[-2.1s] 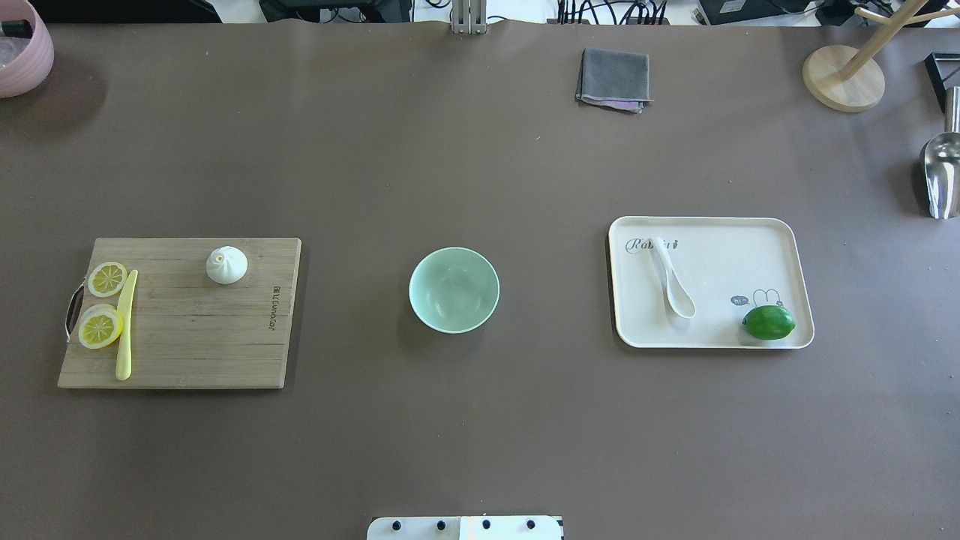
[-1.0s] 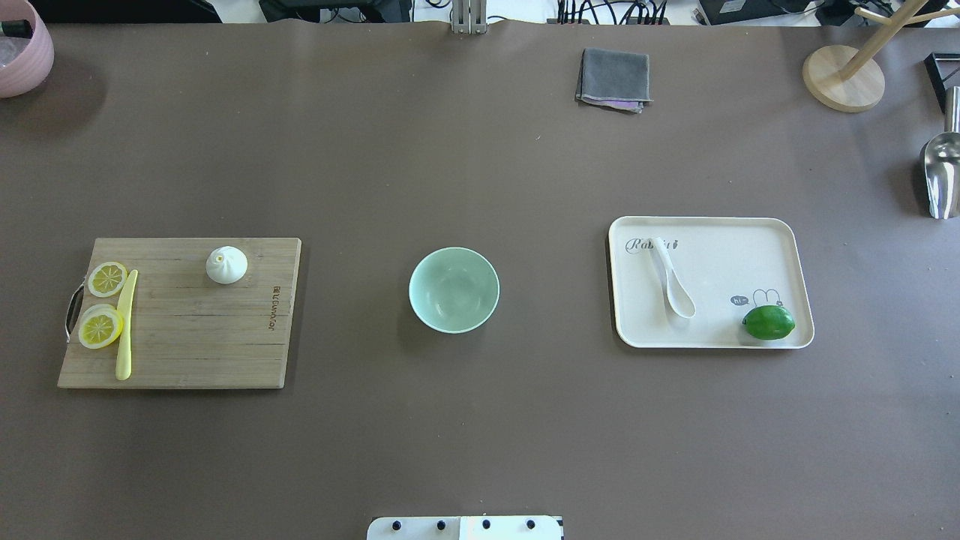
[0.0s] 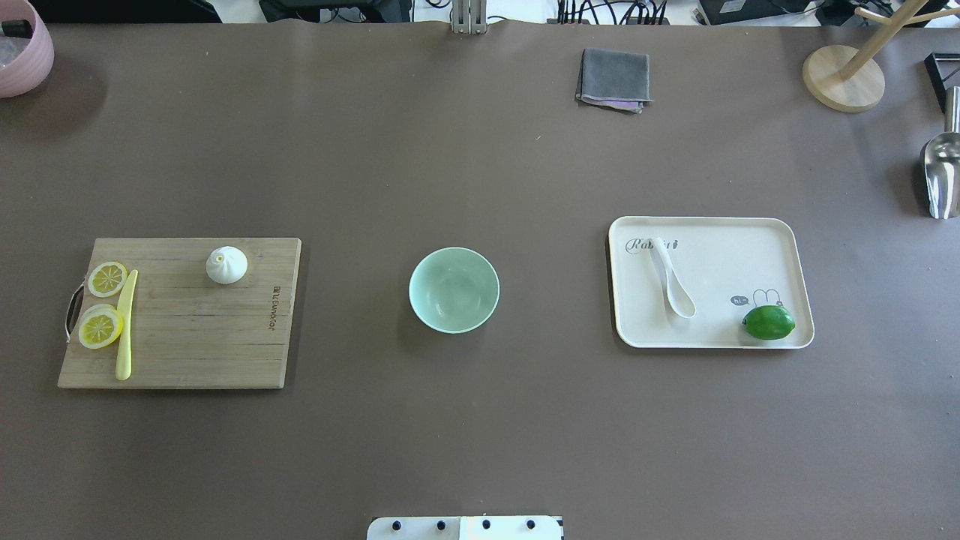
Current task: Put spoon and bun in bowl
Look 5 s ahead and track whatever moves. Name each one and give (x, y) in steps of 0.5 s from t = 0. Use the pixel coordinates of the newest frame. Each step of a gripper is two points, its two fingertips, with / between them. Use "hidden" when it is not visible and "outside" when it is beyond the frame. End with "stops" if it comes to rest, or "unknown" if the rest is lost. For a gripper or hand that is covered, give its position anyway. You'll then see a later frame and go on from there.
white ceramic spoon: (674, 280) (674, 280) (674, 280) (674, 280) (674, 280) (674, 280) (674, 280) (673, 277) (648, 253) (614, 231) (582, 223)
robot's left gripper: outside outside outside/(35, 149) (55, 146)/(108, 158) (63, 148)/(116, 161) (65, 147)/(117, 161) (67, 146)/(119, 159) (69, 143)/(121, 157) (119, 144)/(169, 156) (178, 193)/(228, 207) (184, 237)/(232, 254)
robot's right gripper: outside outside (847, 199)/(898, 184) (727, 234)/(776, 221) (658, 250)/(707, 239) (646, 263)/(694, 252) (652, 267)/(681, 260) (658, 265)/(667, 263) (632, 233)/(642, 232) (601, 209)/(611, 209) (573, 197)/(583, 198)

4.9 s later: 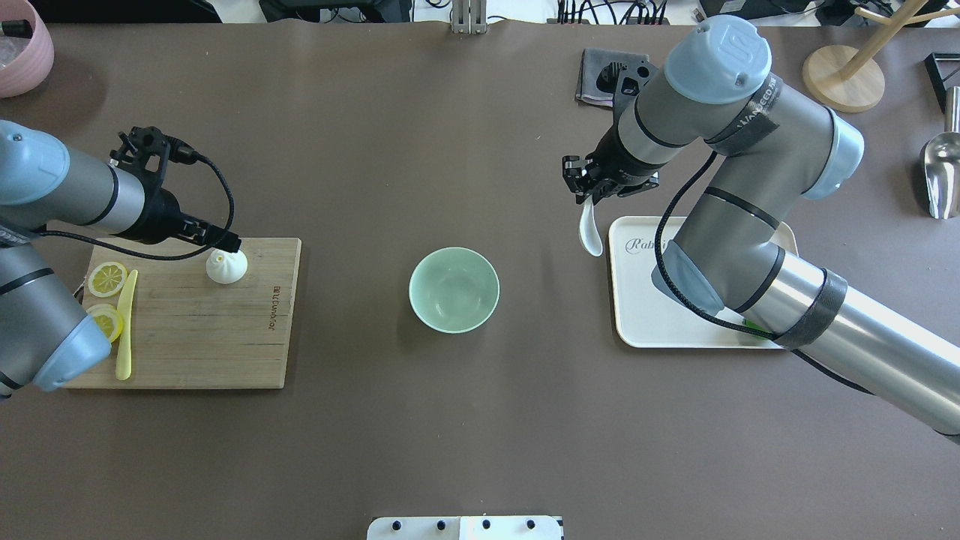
white ceramic spoon: (590, 222) (562, 227) (529, 240) (494, 265) (462, 280) (451, 280) stops
white steamed bun: (226, 266) (228, 264) (225, 255) (236, 229) (248, 210) (253, 210) (286, 211) (337, 220) (390, 243) (443, 266) (475, 301)
robot's left gripper: (185, 225)/(233, 241) (197, 260)/(238, 276) (210, 268)/(224, 273) (213, 235)/(222, 238) (236, 217)/(241, 219) (239, 219)/(244, 220) (257, 215)/(263, 216) (341, 234)/(346, 234) (430, 292)/(436, 292) (453, 290)/(459, 290) (436, 271)/(466, 271)
robot's right gripper: (579, 198)/(588, 199) (553, 200)/(563, 201) (522, 212)/(532, 213) (489, 240)/(499, 242) (452, 255)/(462, 256) (445, 257)/(454, 259) (429, 236)/(463, 241) (462, 183)/(521, 196) (581, 173)/(639, 173) (645, 180)/(701, 173) (669, 173)/(726, 166)

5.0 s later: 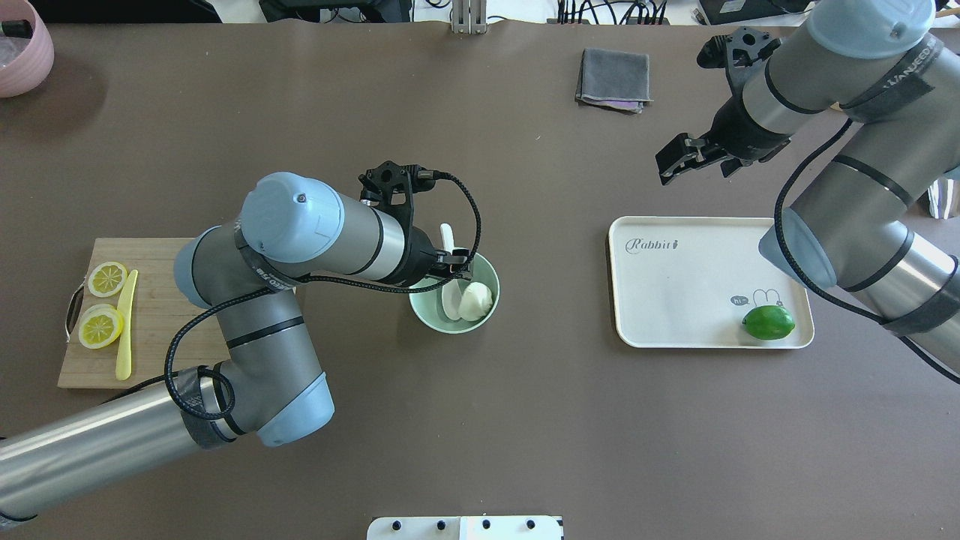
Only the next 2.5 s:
robot's left gripper: (436, 271)/(466, 271) (358, 218)/(414, 224) (214, 142)/(272, 159) outside/(11, 94) outside outside
robot's right gripper: (669, 173)/(726, 166) (742, 142)/(800, 131) (833, 146)/(892, 131) (950, 169)/outside outside outside

